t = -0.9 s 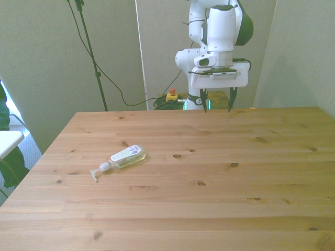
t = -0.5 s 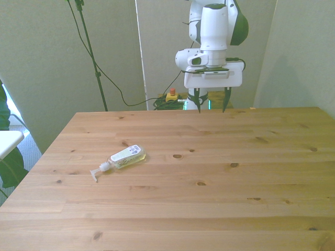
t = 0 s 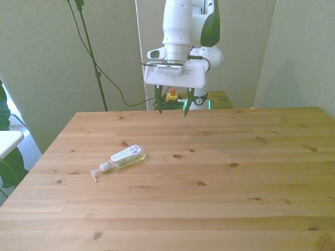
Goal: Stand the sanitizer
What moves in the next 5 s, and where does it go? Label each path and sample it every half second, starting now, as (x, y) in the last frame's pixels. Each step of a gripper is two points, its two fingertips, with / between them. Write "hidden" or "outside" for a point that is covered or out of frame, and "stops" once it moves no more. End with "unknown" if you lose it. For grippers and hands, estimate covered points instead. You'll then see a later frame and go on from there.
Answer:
clear sanitizer pump bottle: (122, 159) (122, 159) (122, 159) (122, 159) (122, 159) (122, 159) (121, 160) (120, 160) (130, 162) (150, 166) (165, 168)
robot gripper: (161, 113)/(185, 117) (136, 124)/(158, 130) (100, 141)/(116, 152) (88, 157)/(101, 172) (90, 164)/(102, 179) (91, 167)/(101, 178) (91, 169)/(96, 177) (91, 169)/(95, 175) (104, 163)/(108, 167) (130, 154)/(135, 157) (150, 149)/(156, 152)

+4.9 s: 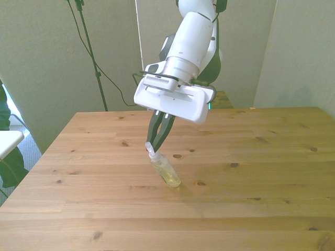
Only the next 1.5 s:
clear sanitizer pump bottle: (164, 168) (169, 167) (174, 167) (176, 166)
robot gripper: (149, 150)/(154, 153) (157, 147)/(164, 150) (166, 144)/(174, 147) (171, 142)/(180, 146)

